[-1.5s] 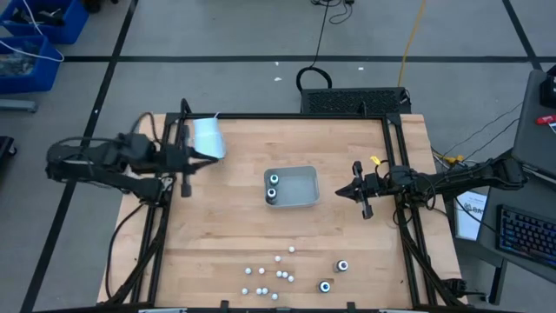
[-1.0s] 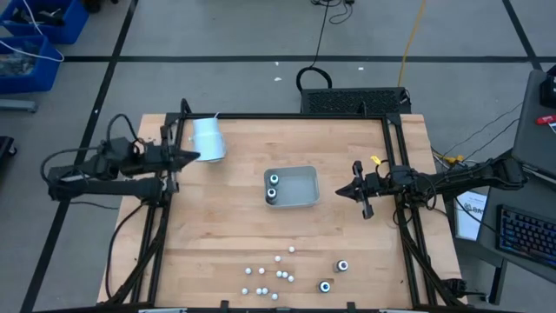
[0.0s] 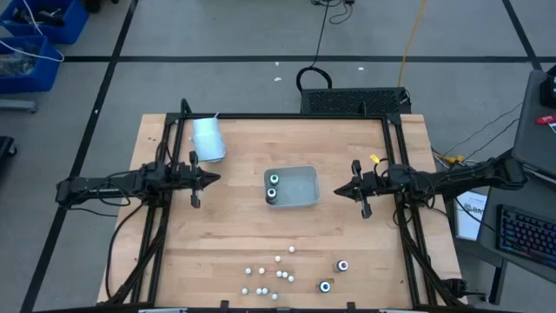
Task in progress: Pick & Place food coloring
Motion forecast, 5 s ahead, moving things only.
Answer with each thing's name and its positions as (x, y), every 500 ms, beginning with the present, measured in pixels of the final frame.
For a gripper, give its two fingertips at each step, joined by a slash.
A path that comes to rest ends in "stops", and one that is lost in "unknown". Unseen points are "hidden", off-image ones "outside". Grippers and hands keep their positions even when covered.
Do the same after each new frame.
robot's right gripper: (334, 191)/(334, 191) (340, 209)/(340, 209) (332, 247)/(332, 247) (332, 267)/(332, 267) (335, 267)/(335, 258) (342, 270)/(341, 255) (343, 273)/(340, 259) (340, 275)/(337, 261) (341, 274)/(338, 261) (340, 272)/(339, 264) (340, 268)/(338, 260)

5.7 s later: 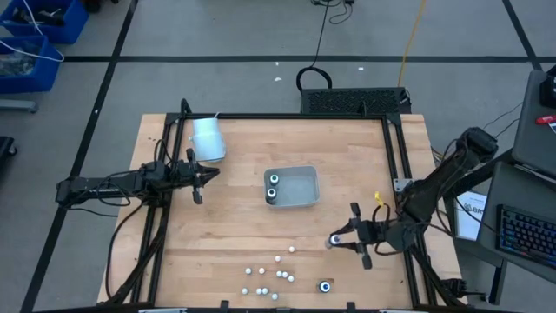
purple food coloring bottle: (333, 241) (324, 228) (312, 213) (304, 192) (295, 177) (289, 175) (287, 176) stops
robot's right gripper: (332, 244)/(331, 236) (322, 229)/(322, 221) (311, 215)/(310, 207) (302, 191)/(303, 184) (290, 175)/(291, 169) (283, 174)/(284, 168) (285, 173)/(287, 166) (282, 174)/(283, 168) stops

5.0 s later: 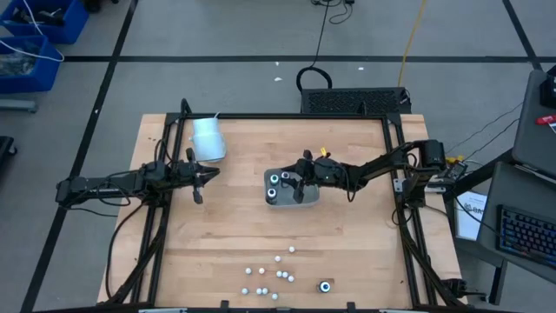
robot's left gripper: (220, 169)/(221, 172) (220, 169)/(221, 172) (220, 170)/(221, 172) (220, 170)/(221, 172) (220, 170)/(221, 172) (221, 170)/(221, 172) (221, 170)/(221, 173) (220, 168)/(221, 171) (233, 178)/(233, 181) (275, 214)/(275, 217) (303, 252)/(303, 255)
robot's right gripper: (278, 176)/(281, 168) (298, 172)/(299, 162) (330, 185)/(330, 185) (340, 200)/(340, 200) (344, 210)/(344, 210) (344, 220)/(344, 220) (349, 220)/(349, 220) (353, 217)/(353, 217) stops

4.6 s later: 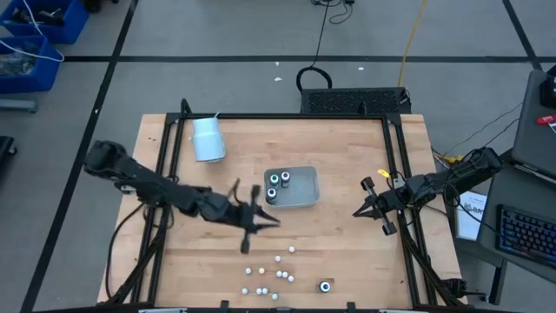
blue food coloring bottle: (323, 287) (323, 287) (323, 287) (323, 287) (323, 287) (323, 287) (324, 286) (317, 280) (299, 266) (277, 243) (250, 210)
robot's left gripper: (283, 224)/(283, 227) (309, 255)/(308, 258) (331, 276)/(330, 279) (334, 274)/(329, 293) (333, 280)/(326, 301) (332, 280)/(326, 300) (332, 281)/(327, 296) (331, 286)/(327, 294) (309, 265)/(306, 274) (279, 241)/(277, 250) (247, 203)/(246, 211)

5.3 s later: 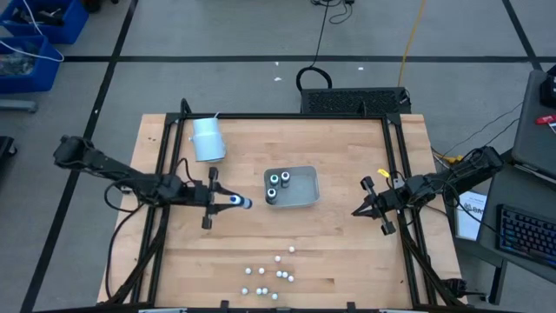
blue food coloring bottle: (241, 202) (242, 194) (270, 193) (297, 191) (292, 185) (288, 194) (290, 196) (290, 196) (289, 194) (287, 192) (285, 191)
robot's left gripper: (240, 196)/(239, 204) (241, 188)/(240, 196) (262, 186)/(261, 194) (302, 187)/(302, 194) (293, 178)/(297, 184) (289, 186)/(294, 192) (295, 192)/(301, 197) (289, 188)/(295, 192) (289, 186)/(295, 191) (285, 186)/(291, 189) (285, 184)/(291, 188)

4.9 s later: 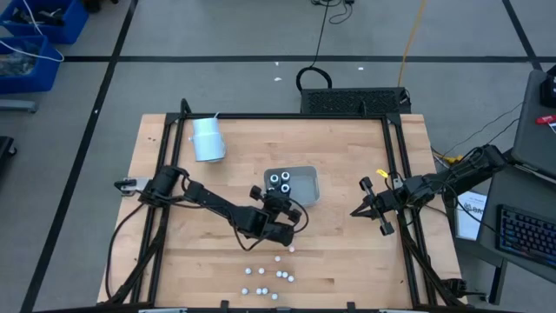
blue food coloring bottle: (285, 190) (288, 191) (288, 192) (289, 192) (293, 194) (295, 195) (295, 197) (293, 199) (287, 197) stops
robot's left gripper: (284, 184)/(290, 188) (287, 186)/(293, 190) (289, 187)/(295, 191) (288, 186)/(294, 189) (293, 188)/(300, 191) (294, 191)/(301, 194) (296, 190)/(303, 193) (293, 193)/(300, 196) (286, 190)/(292, 193) stops

